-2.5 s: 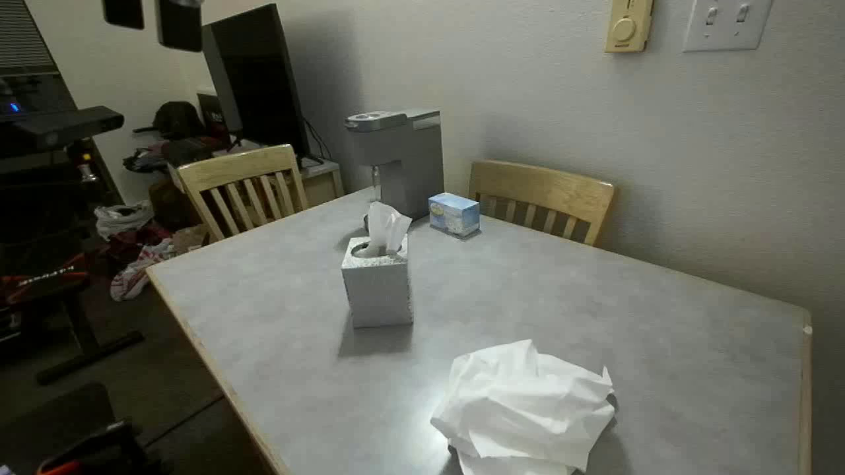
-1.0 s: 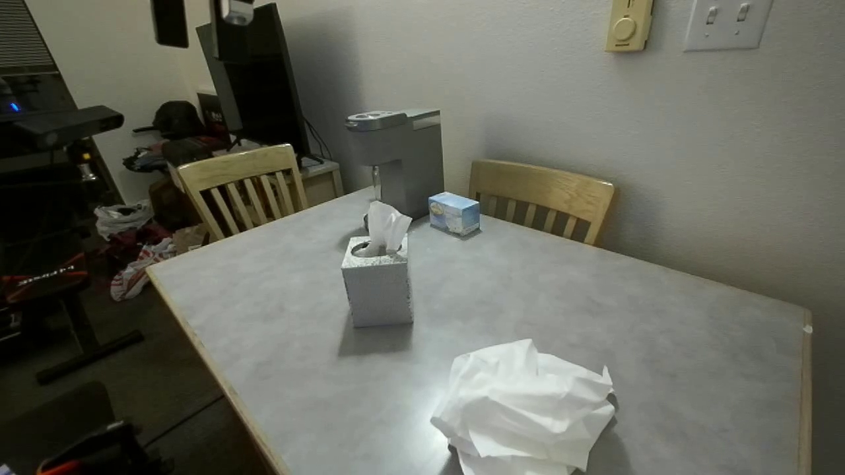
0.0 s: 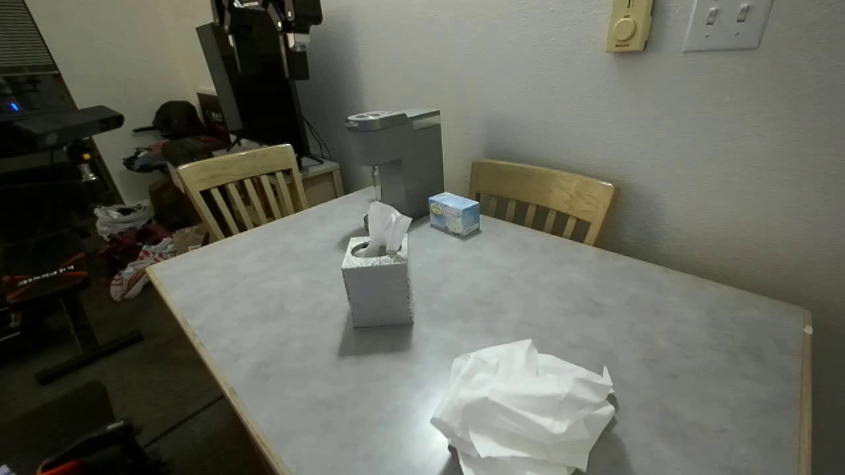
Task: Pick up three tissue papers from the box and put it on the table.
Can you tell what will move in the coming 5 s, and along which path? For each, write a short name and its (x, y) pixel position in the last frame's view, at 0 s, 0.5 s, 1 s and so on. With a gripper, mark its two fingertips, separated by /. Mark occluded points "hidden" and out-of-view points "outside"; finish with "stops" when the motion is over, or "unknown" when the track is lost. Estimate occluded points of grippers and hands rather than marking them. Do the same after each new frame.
white tissue: (387, 230) (387, 230) (387, 230) (387, 230) (387, 230) (387, 230) (387, 230) (387, 230) (386, 229) (388, 214) (393, 190)
gripper: (300, 78)/(254, 75) (318, 123)/(277, 114) (321, 122)/(281, 114) (351, 145)/(327, 135) (384, 174)/(365, 164) (393, 194)/(375, 183) (386, 217)/(370, 203) (387, 220)/(374, 209) (386, 217)/(381, 213) (388, 202)/(388, 202) (397, 164)/(397, 164)

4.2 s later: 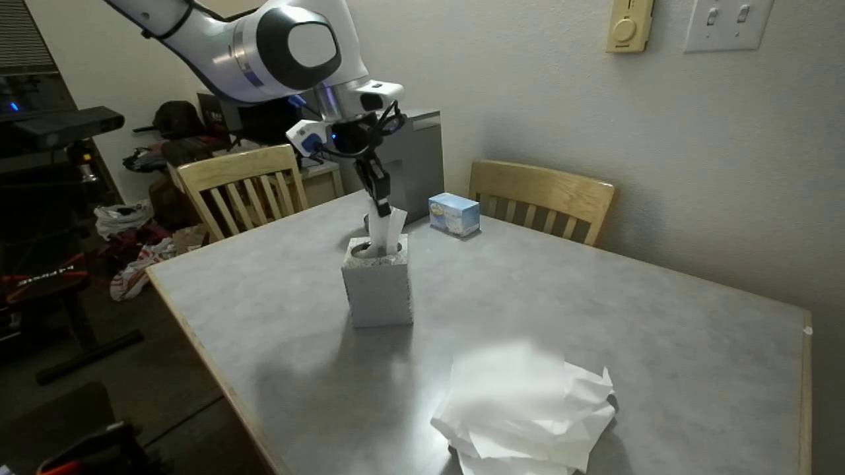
white tissue: (385, 228) (390, 204) (395, 181) (400, 156) (413, 118) (447, 113) (481, 170) (507, 241) (467, 320) (451, 360) (442, 379)
cube tissue box: (378, 281) (383, 275) (389, 268) (395, 263) stops
gripper: (385, 213)/(385, 213) (392, 190)/(392, 190) (398, 144)/(398, 144) (403, 94)/(403, 94) (411, 54)/(411, 54) (445, 47)/(445, 47) (522, 65)/(522, 65) (523, 173)/(522, 173) (490, 277)/(490, 277) (476, 368)/(476, 368) (473, 406)/(470, 402)

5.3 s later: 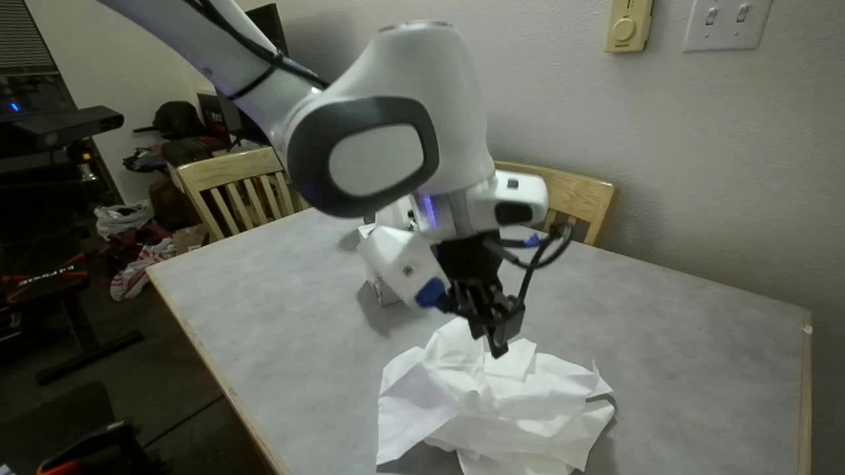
white tissue: (434, 387) (422, 396) stops
white tissue: hidden (396, 207) (396, 207) (396, 207) (396, 207) (396, 208) (396, 208) (395, 206) (394, 202) (392, 190) (394, 170)
gripper: (499, 352)/(480, 335) (483, 195)/(445, 186) (430, 147)/(397, 140) (431, 152)/(399, 146) (418, 170)/(390, 163) (406, 190)/(380, 181) (404, 199)/(382, 190) (397, 200)/(389, 196) (397, 187)/(397, 187) (400, 159)/(400, 159) (400, 120)/(400, 120)

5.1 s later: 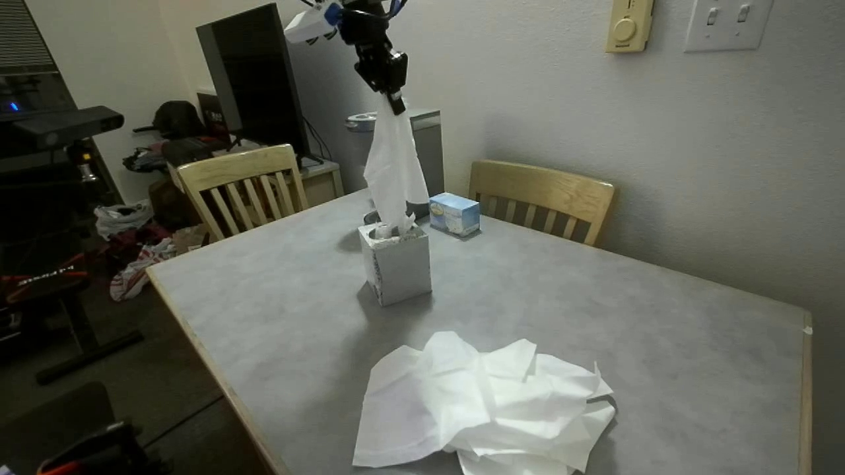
white tissue: (395, 164) (405, 137) (428, 124) (469, 151) (497, 208) (503, 263) (504, 315) (504, 367) (500, 362) (496, 355) (496, 355)
gripper: (401, 111)/(401, 111) (412, 81)/(412, 81) (437, 66)/(436, 66) (485, 88)/(485, 88) (524, 142)/(523, 142) (522, 219)/(522, 219) (513, 291)/(513, 290) (494, 343)/(493, 342) (518, 320)/(494, 303) (510, 193)/(467, 183) (451, 155)/(417, 148)

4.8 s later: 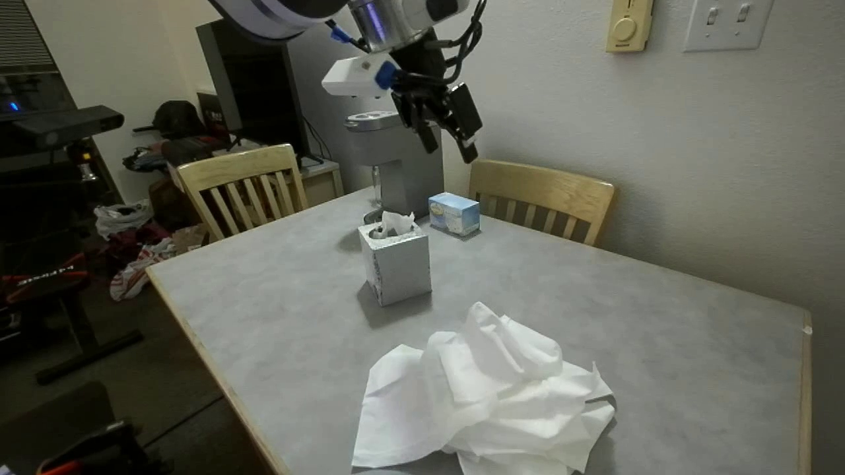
white tissue: (397, 224) (397, 224) (397, 224) (397, 224) (397, 224) (397, 224) (396, 226) (395, 218) (399, 195) (407, 158) (420, 116)
gripper: (472, 158)/(435, 151) (431, 157)/(400, 150) (416, 186)/(387, 177) (408, 210)/(384, 199) (400, 222)/(381, 209) (396, 224)/(386, 217) (392, 224)/(391, 224) (395, 213)/(395, 213) (403, 160)/(402, 160) (404, 108)/(404, 108) (409, 65)/(409, 65)

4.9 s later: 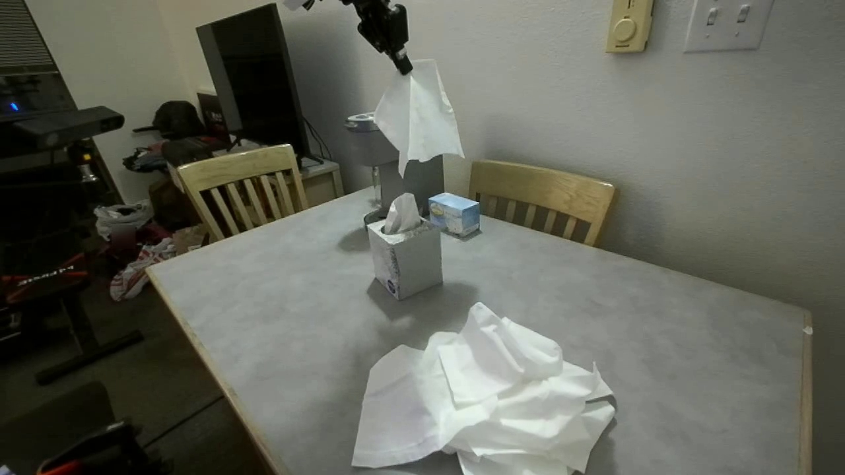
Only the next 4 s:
white tissue: (419, 117) (429, 106) (462, 127) (513, 170) (511, 239) (509, 333) (518, 364) stops
gripper: (408, 69)/(408, 69) (419, 53)/(419, 53) (463, 77)/(463, 77) (512, 110)/(512, 110) (513, 189)/(513, 189) (518, 299)/(517, 298) (497, 363)/(497, 362) (493, 389)/(491, 385) (513, 346)/(493, 318)

